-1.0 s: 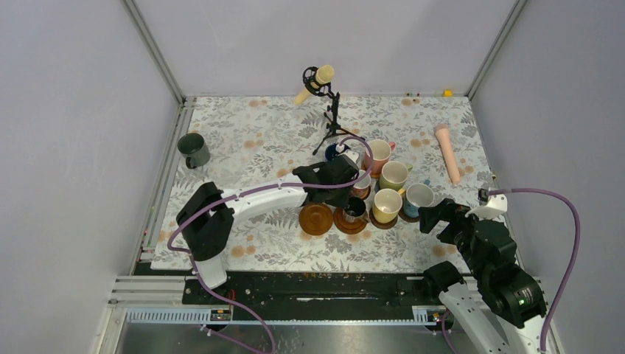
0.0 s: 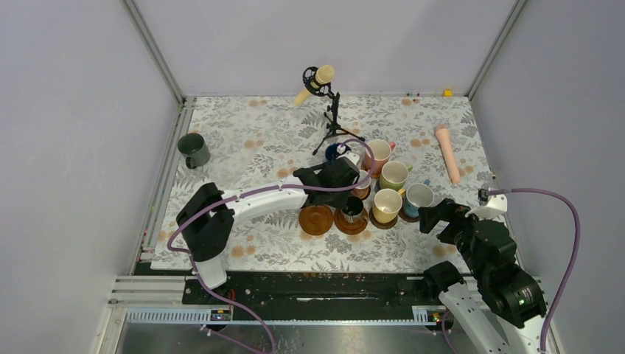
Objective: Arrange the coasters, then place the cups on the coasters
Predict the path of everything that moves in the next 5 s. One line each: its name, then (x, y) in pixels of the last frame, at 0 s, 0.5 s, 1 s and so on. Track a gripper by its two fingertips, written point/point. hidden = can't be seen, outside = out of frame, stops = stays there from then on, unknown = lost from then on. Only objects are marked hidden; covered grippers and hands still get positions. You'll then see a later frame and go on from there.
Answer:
dark green mug: (193, 151) (193, 151) (193, 151) (193, 151) (193, 151) (196, 151) (200, 151) (204, 151) (227, 130) hidden hidden
robot's left gripper: (342, 201)/(343, 201) (341, 200)/(345, 202) (341, 194)/(350, 197) (254, 130)/(281, 126) (170, 135)/(192, 118) (190, 141)/(205, 134) (199, 145)/(209, 142) (213, 142)/(214, 142) (234, 120)/(236, 120) (277, 167)/(278, 168) (307, 215)/(308, 216)

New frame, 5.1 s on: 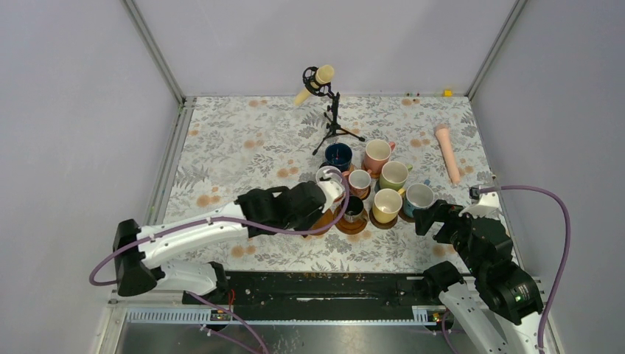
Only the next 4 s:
robot's left gripper: (311, 219)/(312, 220) (323, 223)/(323, 224) (325, 225)/(325, 226) (325, 221)/(326, 222) (327, 217)/(327, 218) (325, 218)/(326, 219) (323, 213)/(329, 222) (317, 173)/(340, 197) (258, 156)/(290, 166)

